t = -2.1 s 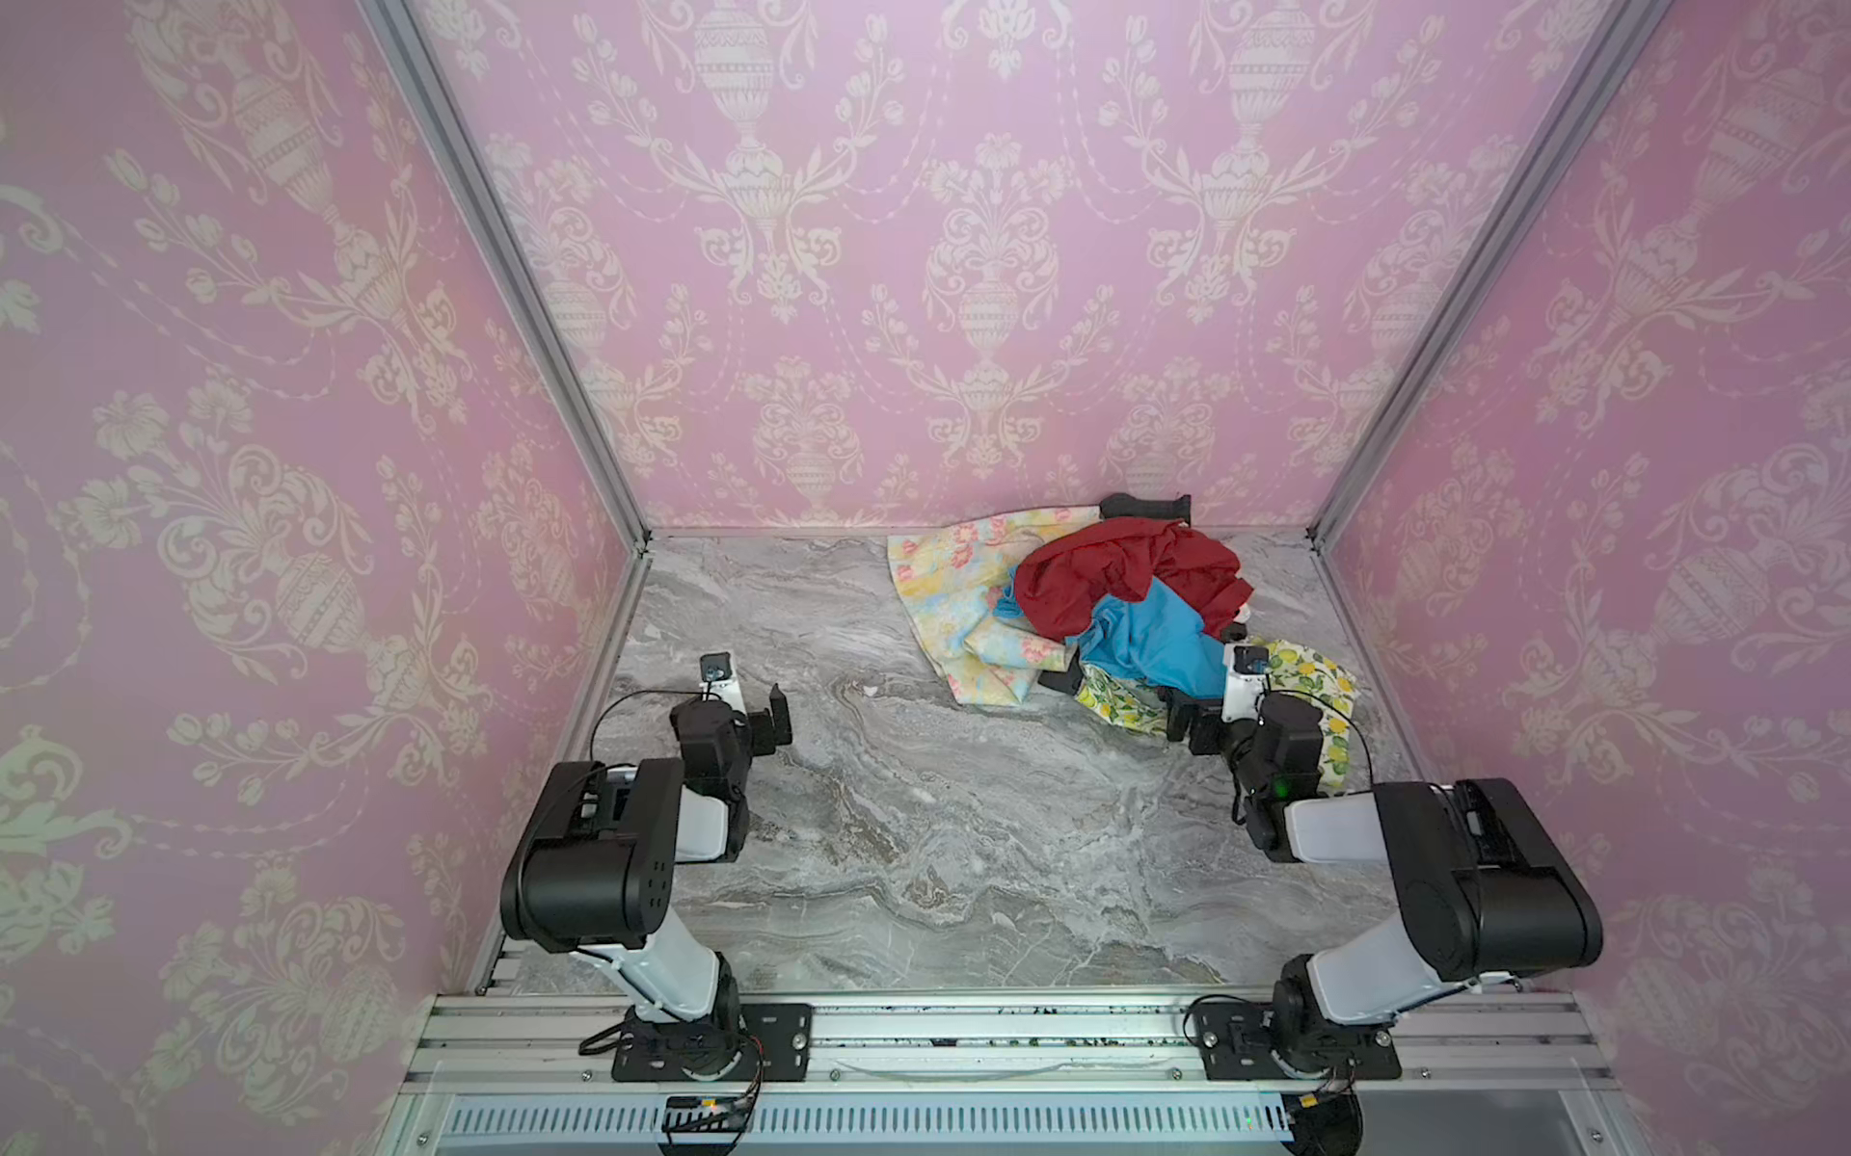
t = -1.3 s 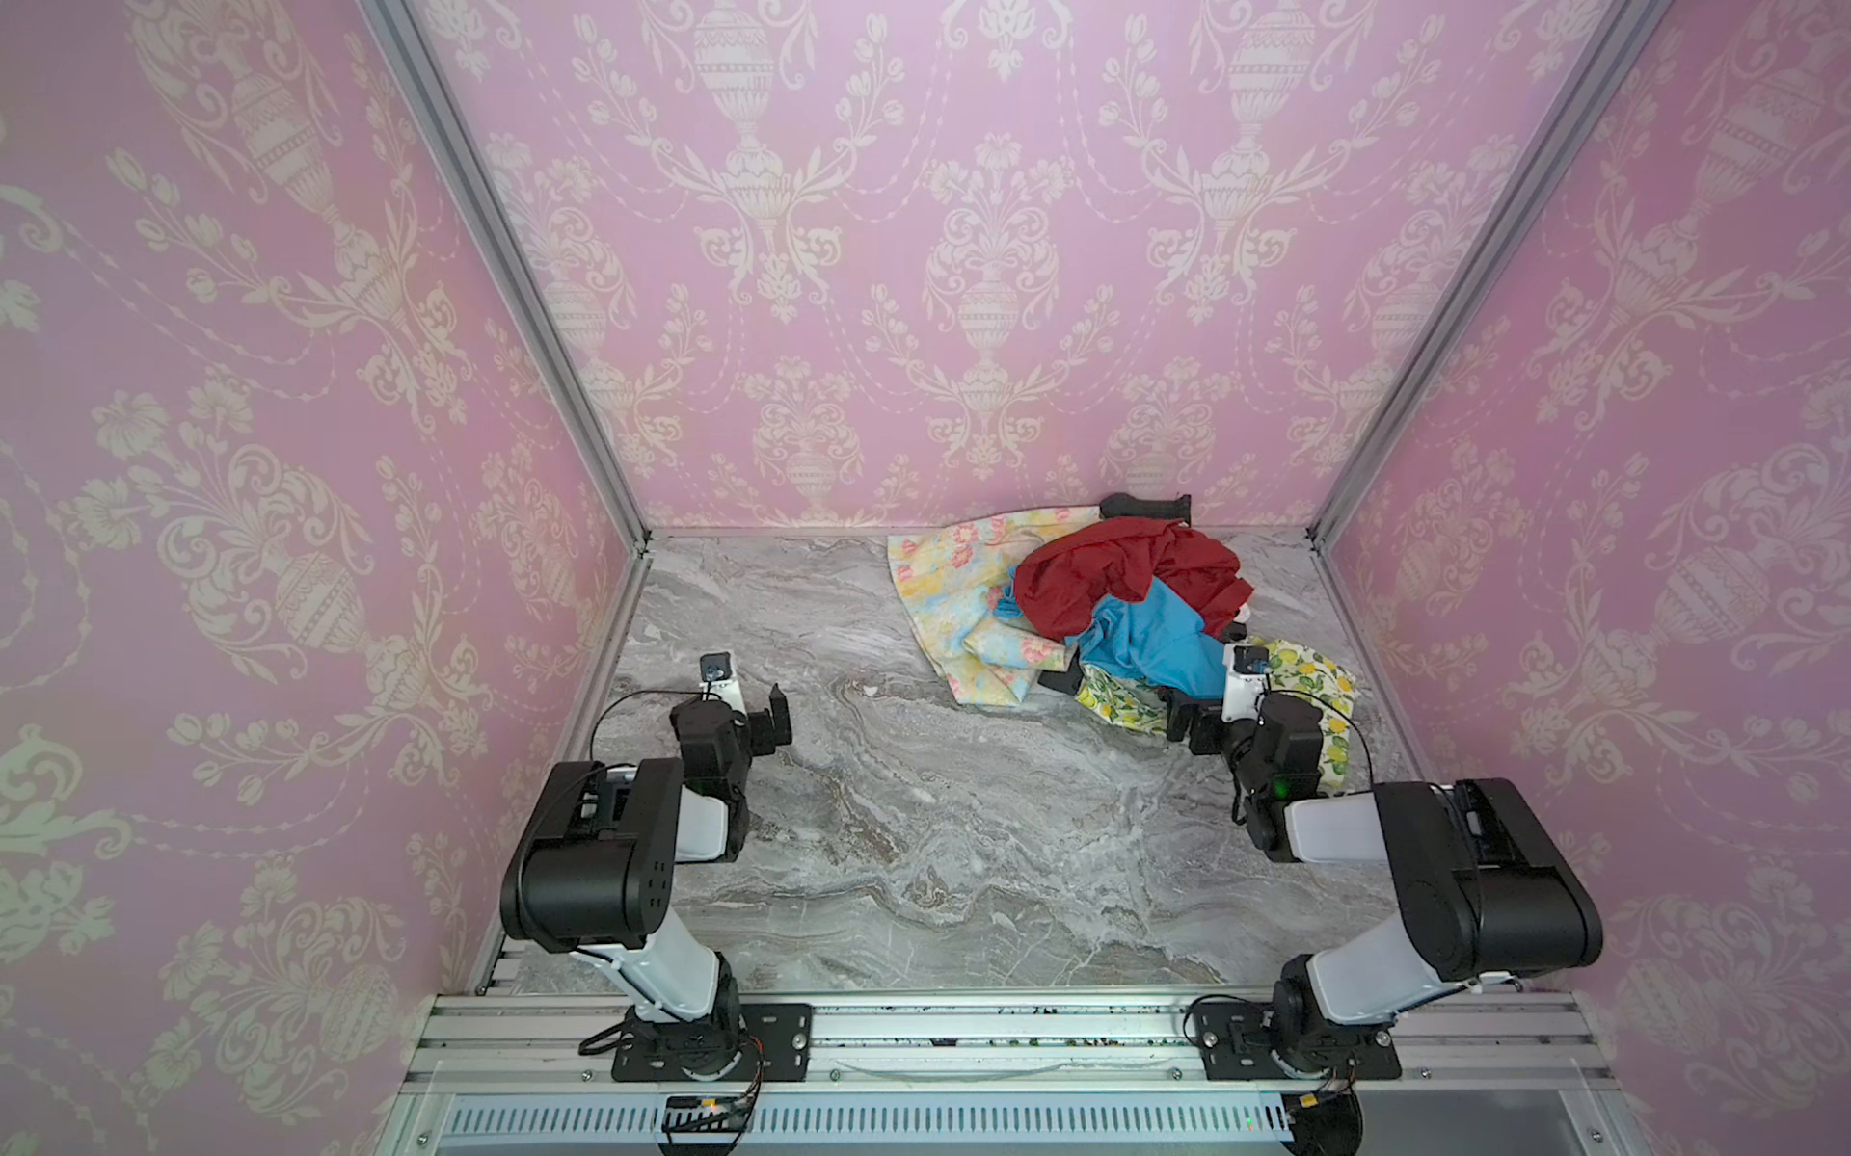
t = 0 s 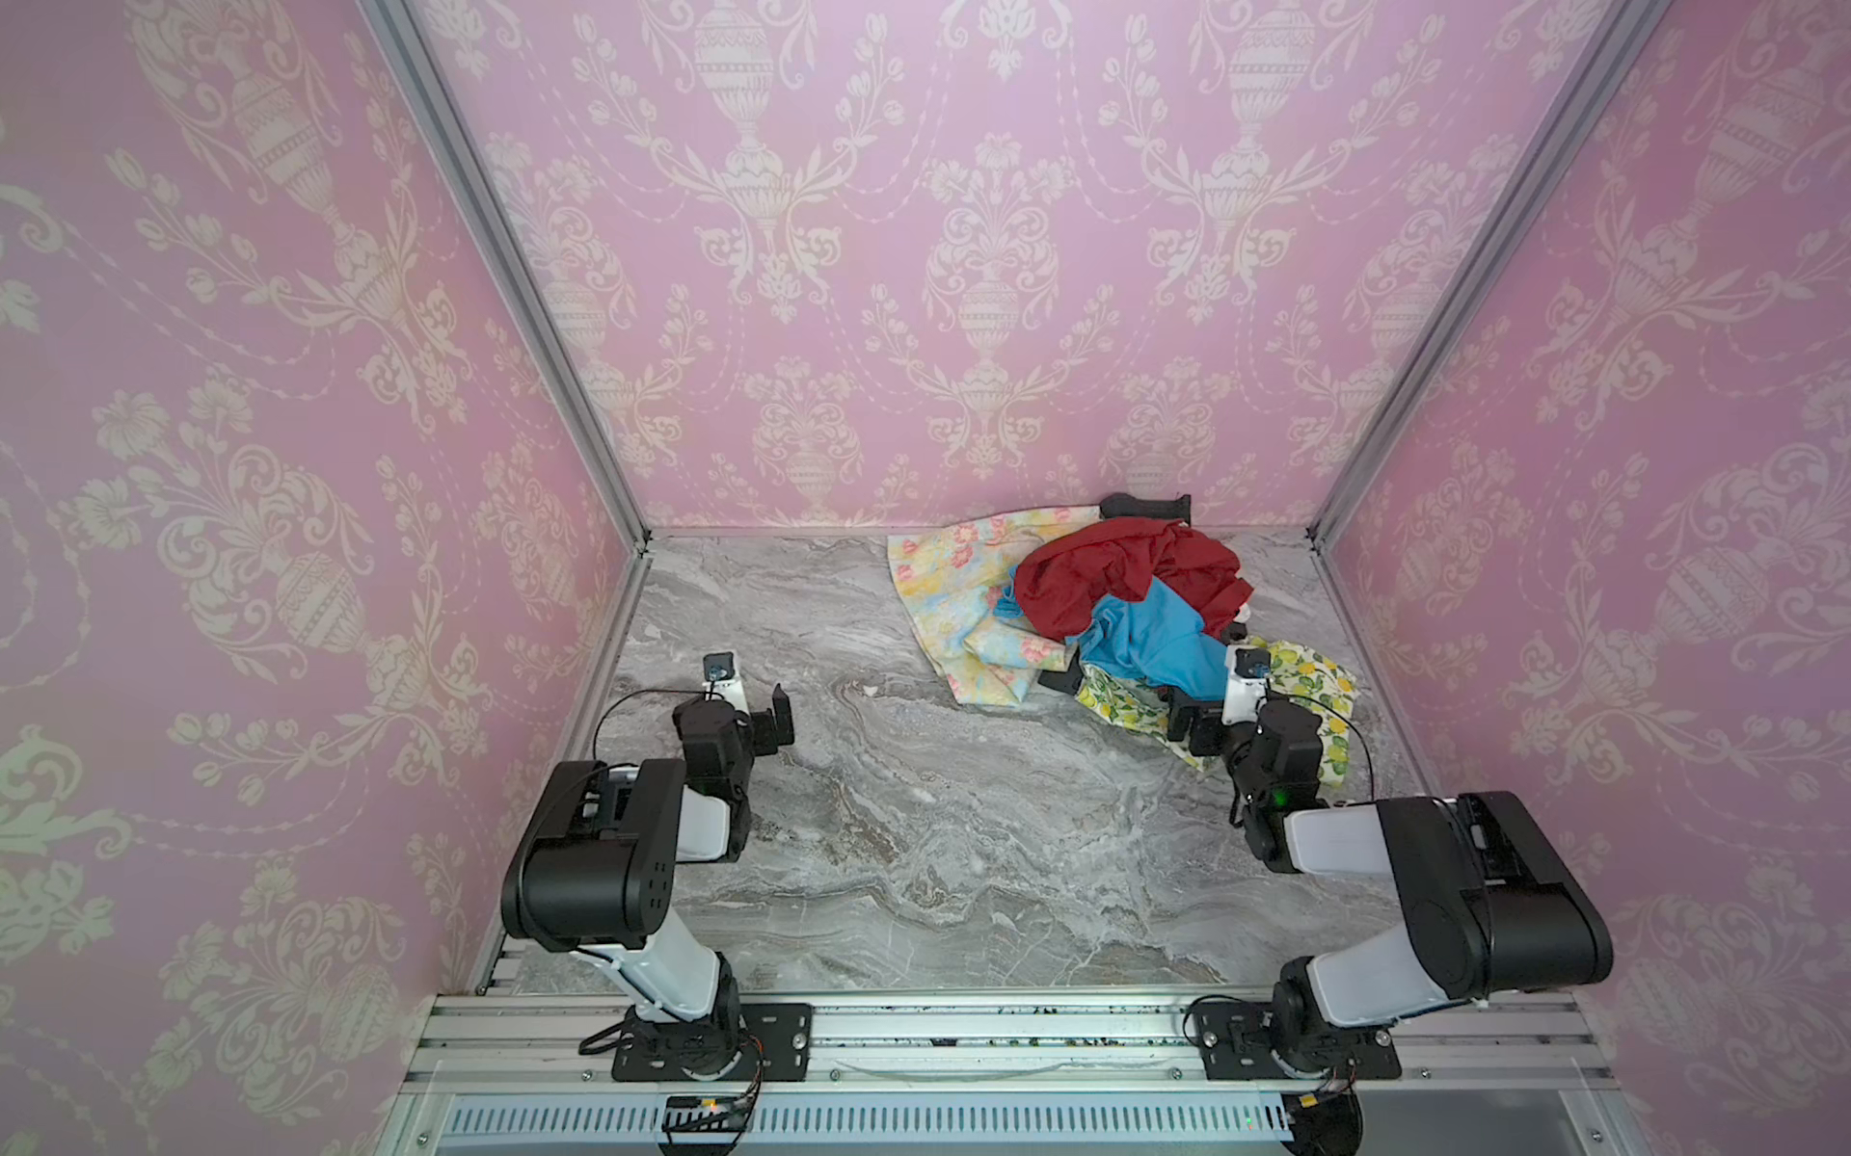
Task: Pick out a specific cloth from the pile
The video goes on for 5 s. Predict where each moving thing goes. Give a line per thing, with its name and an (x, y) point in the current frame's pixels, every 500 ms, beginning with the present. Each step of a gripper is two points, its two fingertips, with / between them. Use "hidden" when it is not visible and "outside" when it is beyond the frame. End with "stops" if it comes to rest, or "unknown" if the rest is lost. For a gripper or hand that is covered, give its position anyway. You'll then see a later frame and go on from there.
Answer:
robot's left gripper: (709, 696)/(779, 689) (708, 693)/(778, 687) (707, 666)/(779, 659) (735, 603)/(812, 600) (844, 589)/(915, 599) (912, 631)/(975, 651) (919, 648)/(980, 661) (890, 677)/(947, 672) stops
robot's right gripper: (1171, 686)/(1239, 684) (1179, 677)/(1252, 676) (1205, 659)/(1285, 665) (1229, 606)/(1313, 621) (1163, 623)/(1242, 625) (1142, 630)/(1214, 632) (1082, 682)/(1130, 672) (1051, 685)/(1089, 671) (1050, 692)/(1080, 678) (1049, 688)/(1071, 677) (1066, 677)/(1067, 677)

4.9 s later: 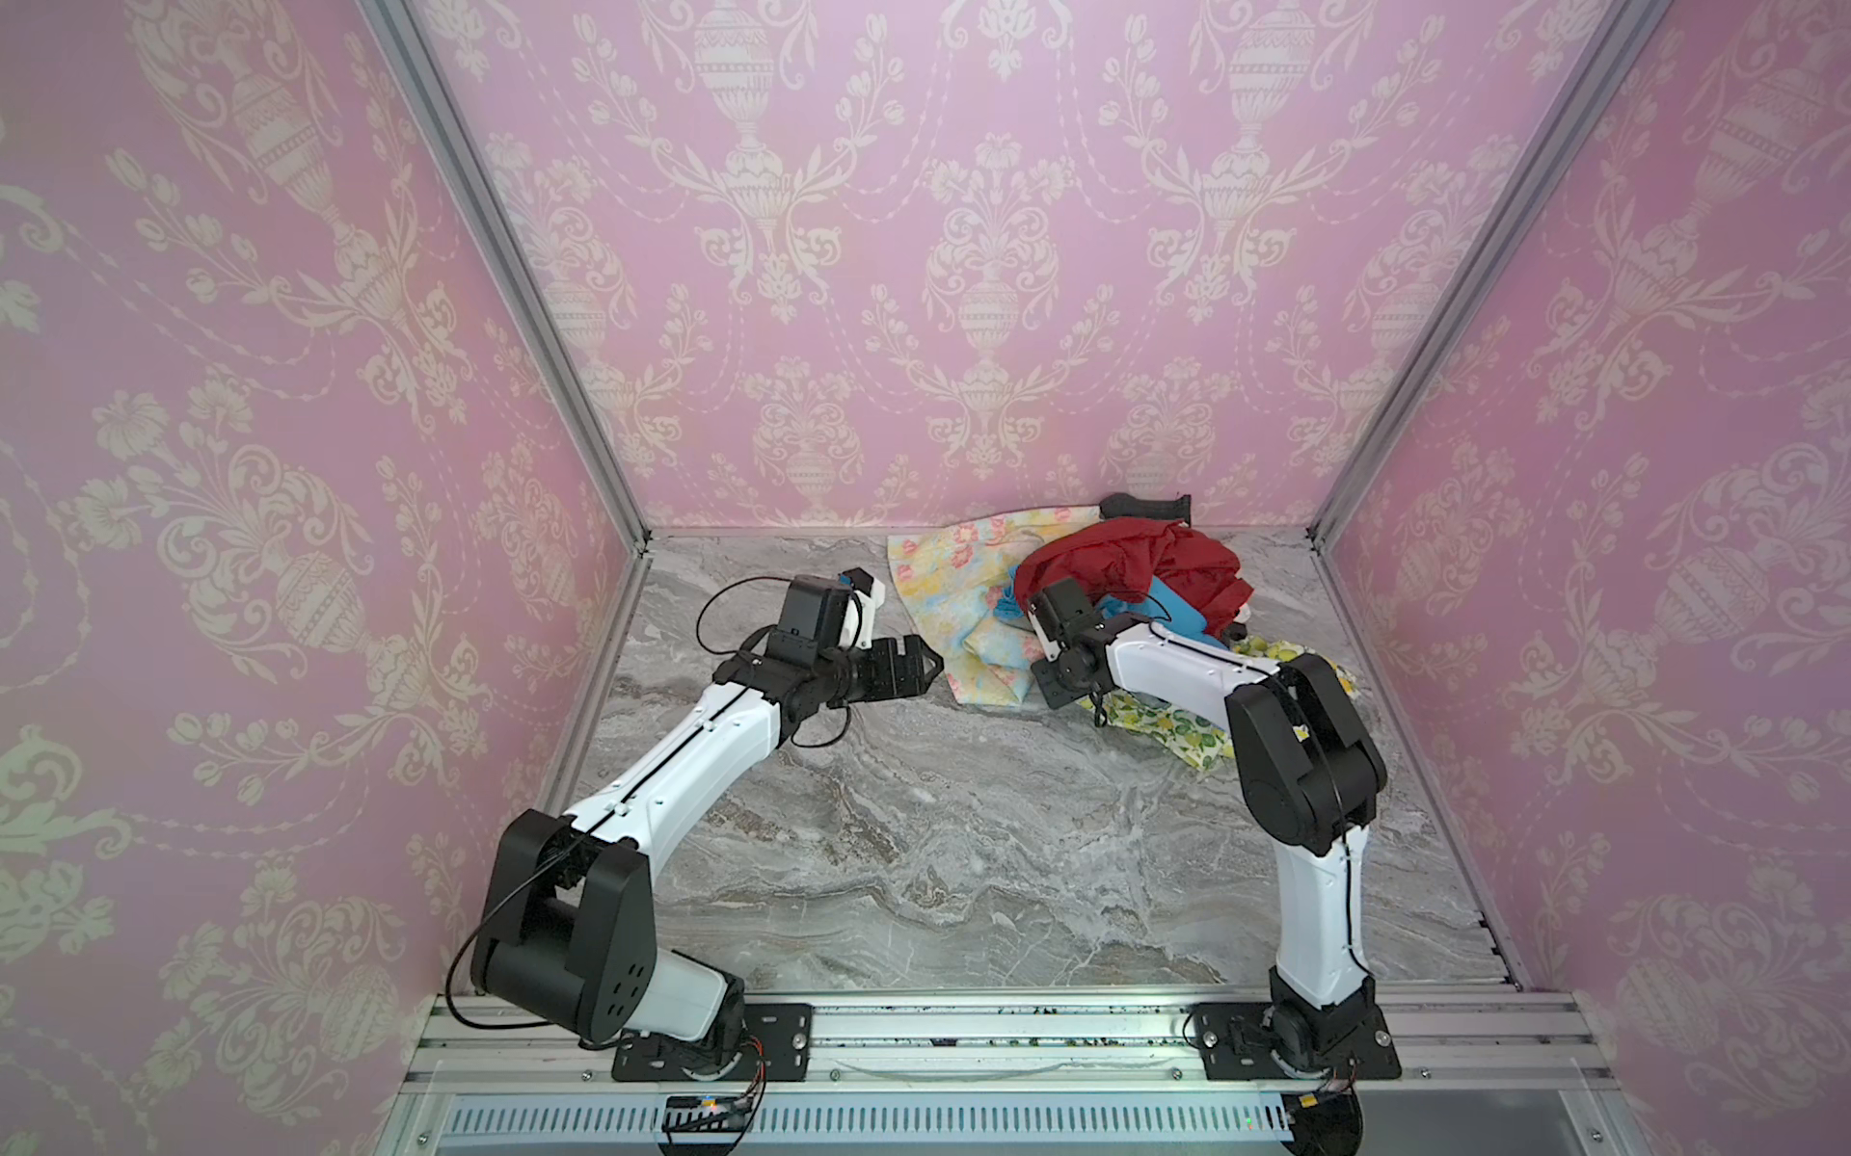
dark grey cloth: (1139, 601) (1156, 582) (1162, 551) (1149, 595) (1140, 609) (1133, 650) (1131, 665) (1131, 669) (1130, 670) (1132, 672) (1143, 677)
red cloth: (1131, 575) (1128, 518) hidden hidden hidden (1122, 581) stops
blue cloth: (1151, 624) (1102, 543) (1067, 511) (1081, 517) stops
pastel floral cloth: (980, 601) (986, 604) (978, 609) (961, 618) (941, 618) (940, 618) (940, 618) (940, 618) (940, 618) (942, 622) (949, 632)
lemon print cloth: (1235, 711) (1224, 697) (1175, 723) (1166, 742) (1166, 743) (1166, 743) (1166, 743) (1166, 743) (1166, 743) (1170, 743) (1183, 743)
robot's left gripper: (886, 673)/(941, 665) (886, 672)/(942, 663) (887, 667)/(942, 658) (911, 641)/(969, 641) (1031, 633)/(1085, 653) (1037, 628)/(1088, 653) (1015, 648)/(1066, 682) (1025, 621)/(1077, 646) (1044, 636)/(1093, 655) (1052, 654)/(1098, 678) (1073, 671)/(1115, 701)
robot's right gripper: (1066, 679)/(1067, 678) (1103, 584)/(1104, 583) (1124, 433)/(1126, 432) (1111, 407)/(1113, 407) (1138, 445)/(1139, 445) (1170, 585)/(1171, 585) (1155, 624)/(1156, 625) (1133, 640)/(1172, 651) (1120, 635)/(1170, 651) stops

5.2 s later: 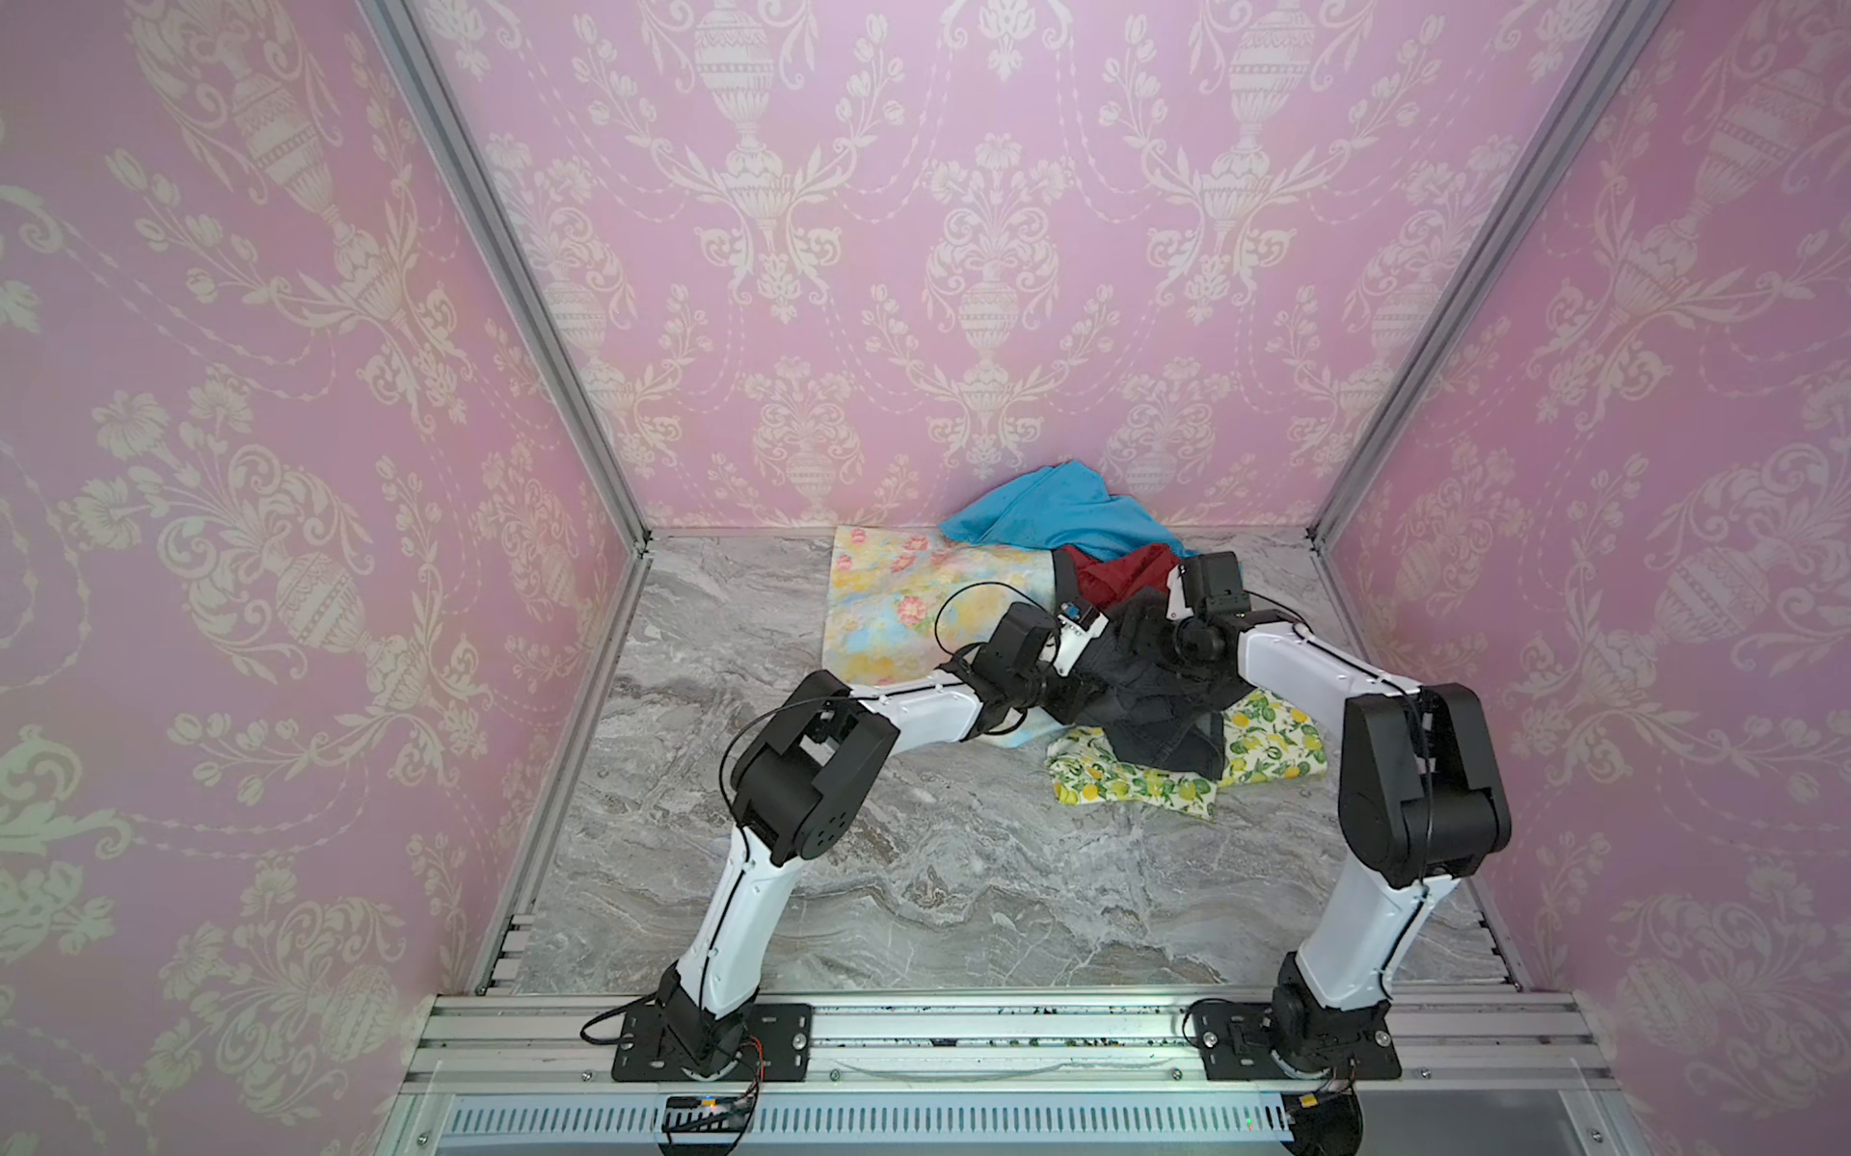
dark grey cloth: (1148, 679) (1163, 662) (1163, 639) (1109, 571) (994, 497) (810, 483) (639, 489) (570, 499) (521, 510) (623, 600) (679, 651)
robot's left gripper: (1094, 679)/(1106, 688) (1111, 660)/(1117, 665) (1130, 583)/(1138, 588) (1082, 494)/(1092, 498) (941, 427)/(952, 429) (753, 387)/(768, 387) (593, 377)/(613, 377) (593, 399)/(612, 401) (533, 403)/(551, 407) (653, 475)/(667, 479) (714, 643)/(725, 643)
robot's right gripper: (1113, 636)/(1163, 654) (1151, 578)/(1216, 598) (1184, 583)/(1257, 599) (1178, 587)/(1252, 597) (1127, 598)/(1199, 592) (1039, 613)/(1104, 591) (965, 638)/(1026, 605) (959, 642)/(1019, 608) (949, 644)/(1009, 610) (953, 653)/(1012, 618) (961, 668)/(1019, 636)

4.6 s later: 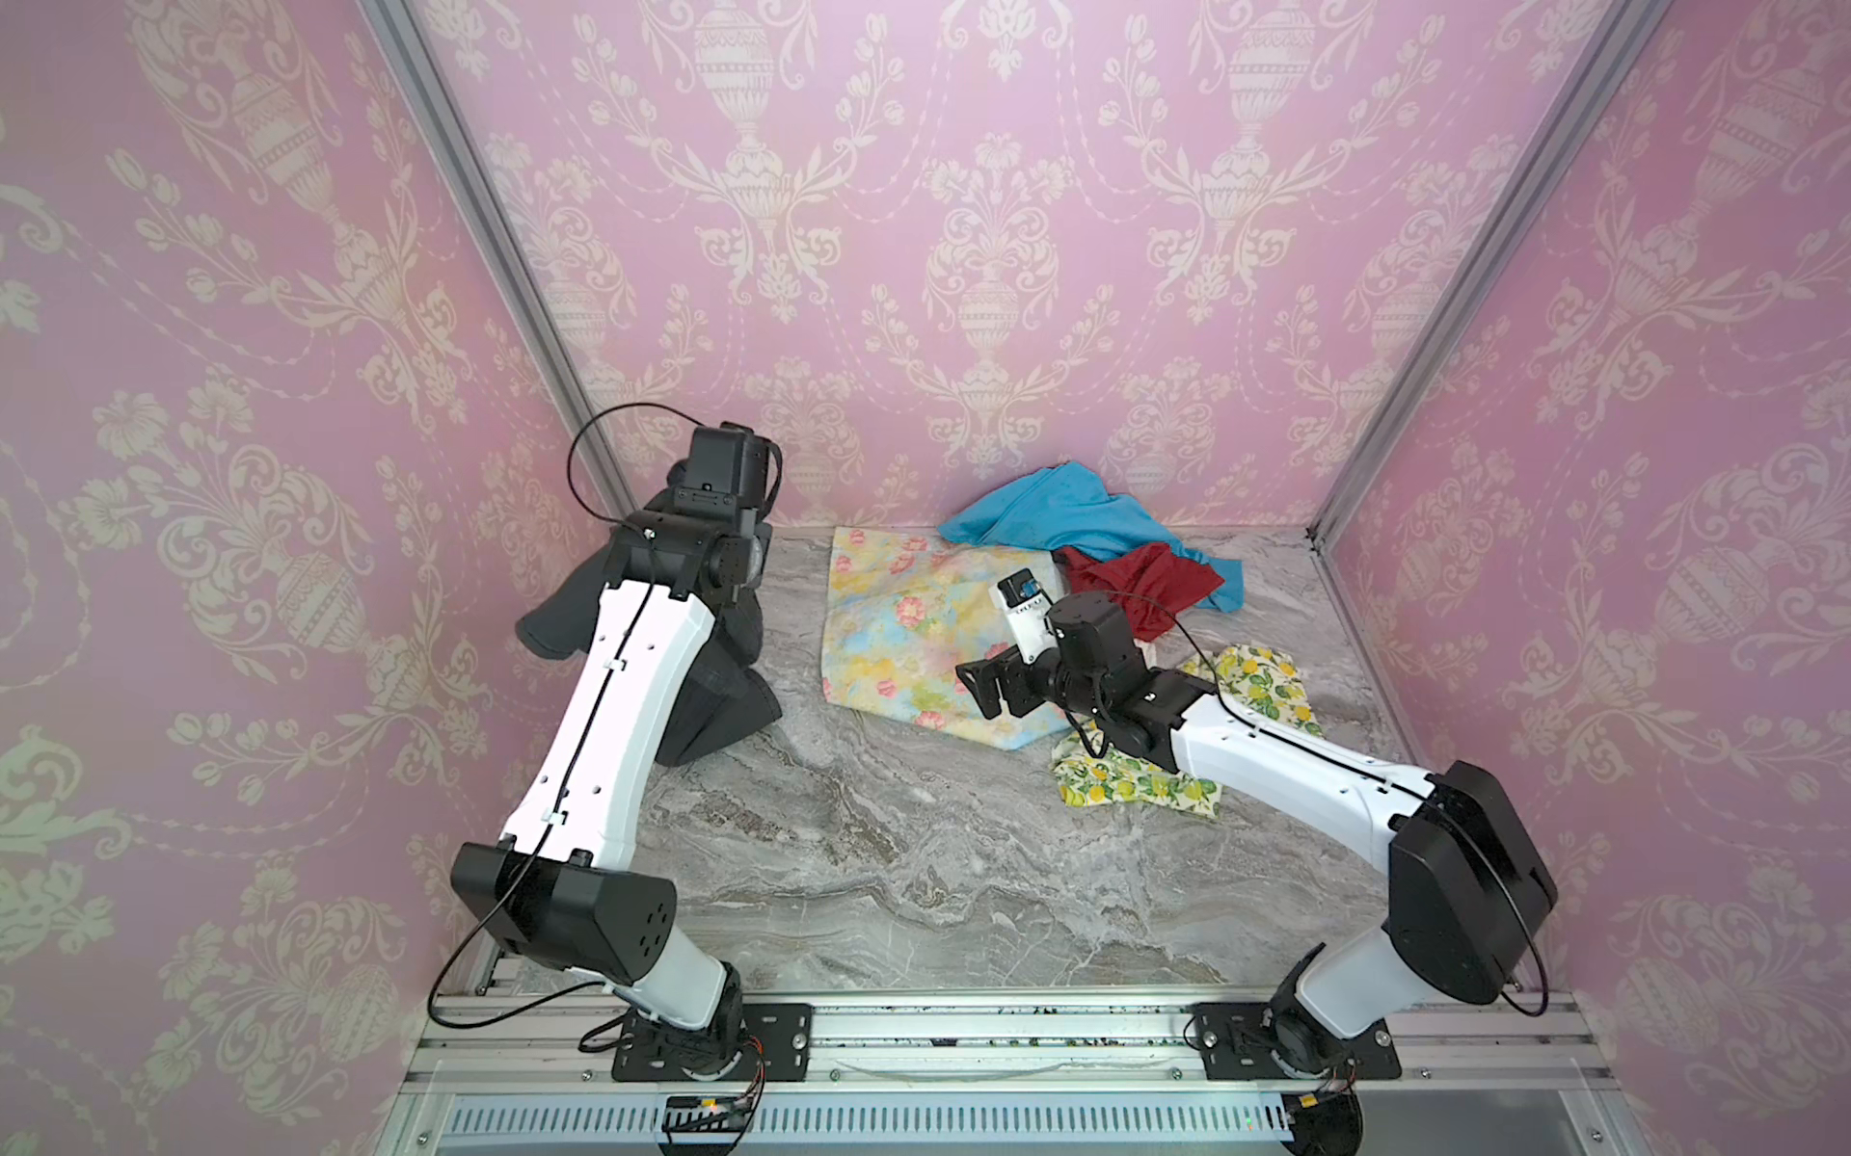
dark grey cloth: (662, 630) (684, 659) (707, 687) (723, 713) (715, 764) (698, 801) (685, 823) stops
robot's left gripper: (695, 537)/(708, 540) (708, 651)/(719, 650) (720, 691)/(730, 690) (730, 713)/(738, 708) (731, 764)/(738, 756) (708, 814)/(714, 804) (687, 829)/(721, 779) (672, 814)/(722, 746) (654, 769)/(715, 706) (689, 747)/(754, 697) (679, 691)/(752, 654)
robot's right gripper: (958, 669)/(1017, 635) (961, 667)/(1019, 636) (962, 672)/(1020, 644) (978, 676)/(1036, 652) (987, 687)/(1046, 664) (991, 695)/(1050, 672) (992, 696)/(1052, 674) (991, 674)/(1052, 653) (1007, 667)/(1068, 649) (1014, 658)/(1076, 641) (1026, 648)/(1089, 632)

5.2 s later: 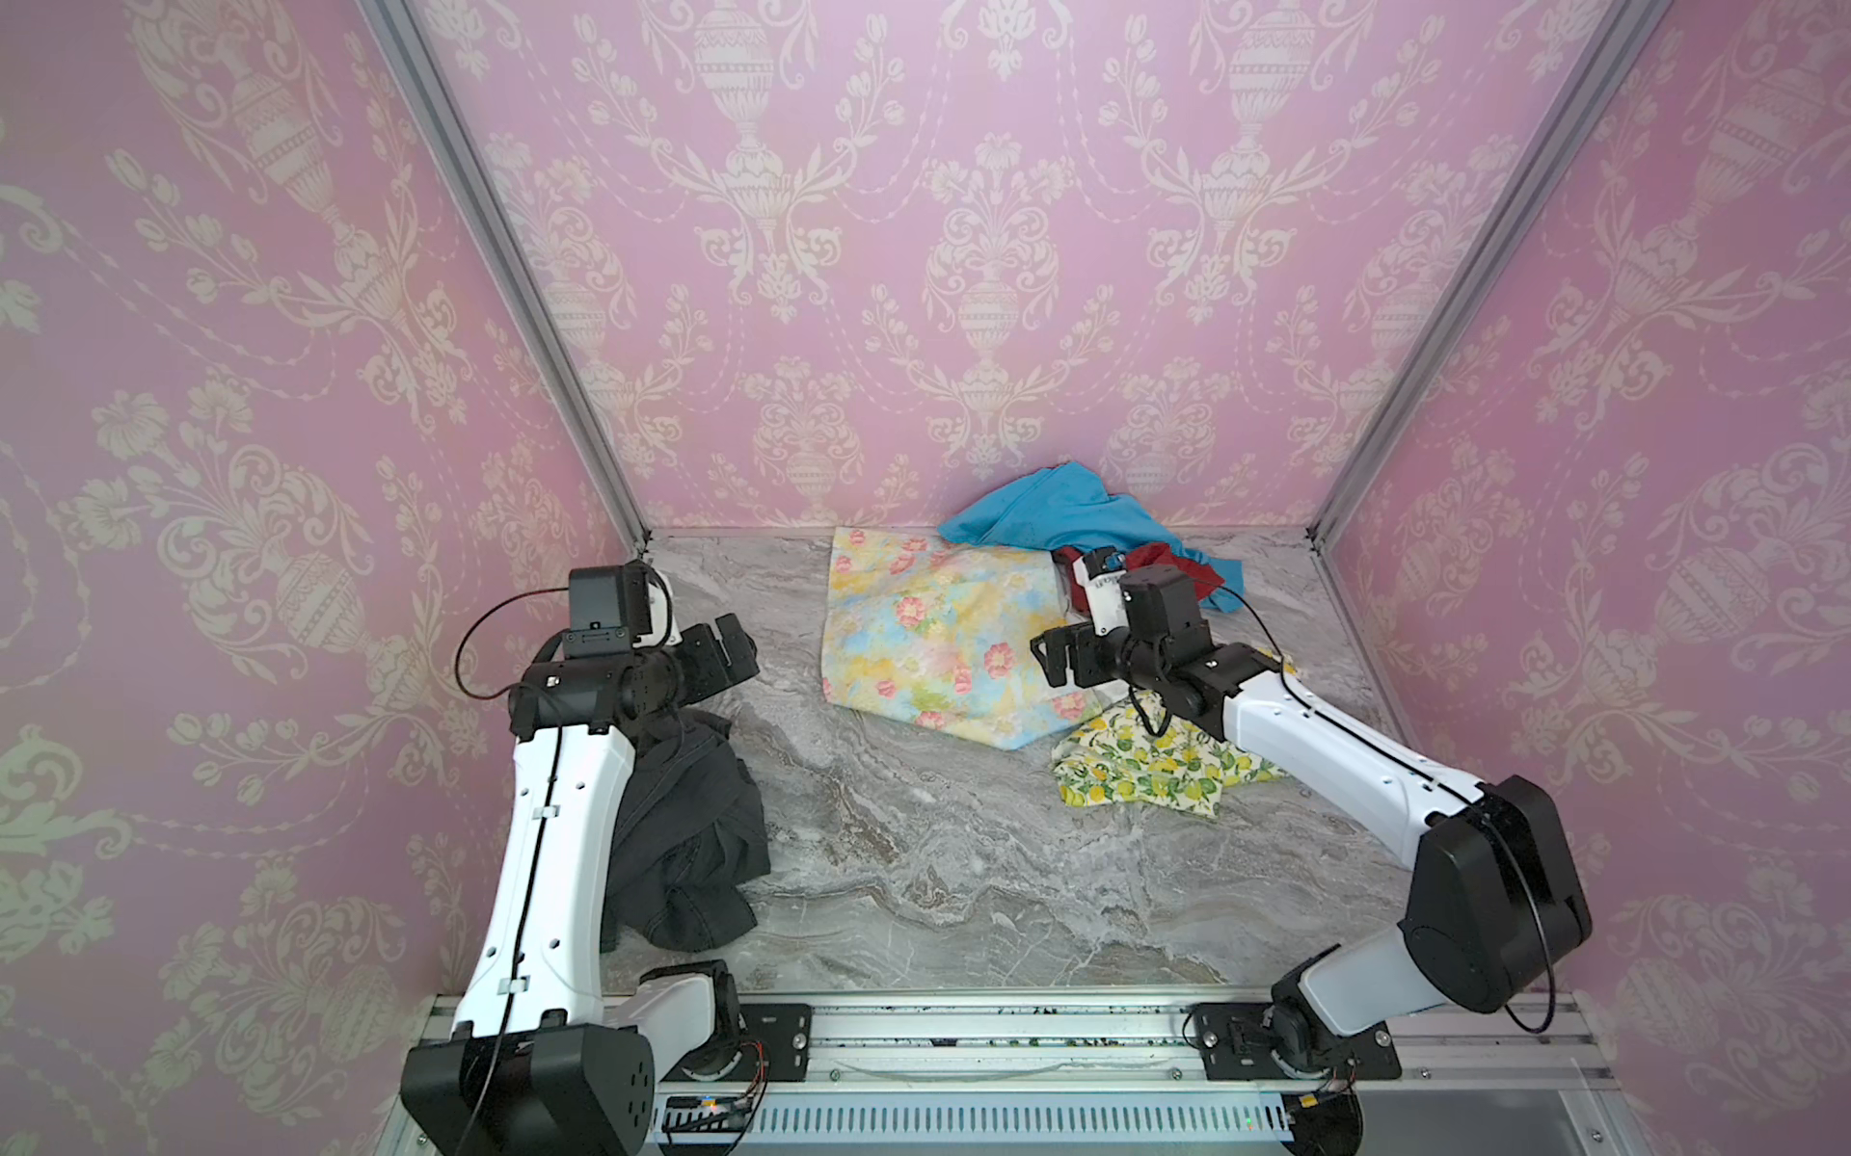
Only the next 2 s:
robot's left gripper: (679, 682)/(753, 647) (657, 634)/(735, 615) (679, 697)/(749, 680) (705, 689)/(774, 680) (699, 692)/(769, 682)
robot's right gripper: (1034, 644)/(1097, 628) (1127, 625)/(1197, 619) (1177, 677)/(1249, 680) stops

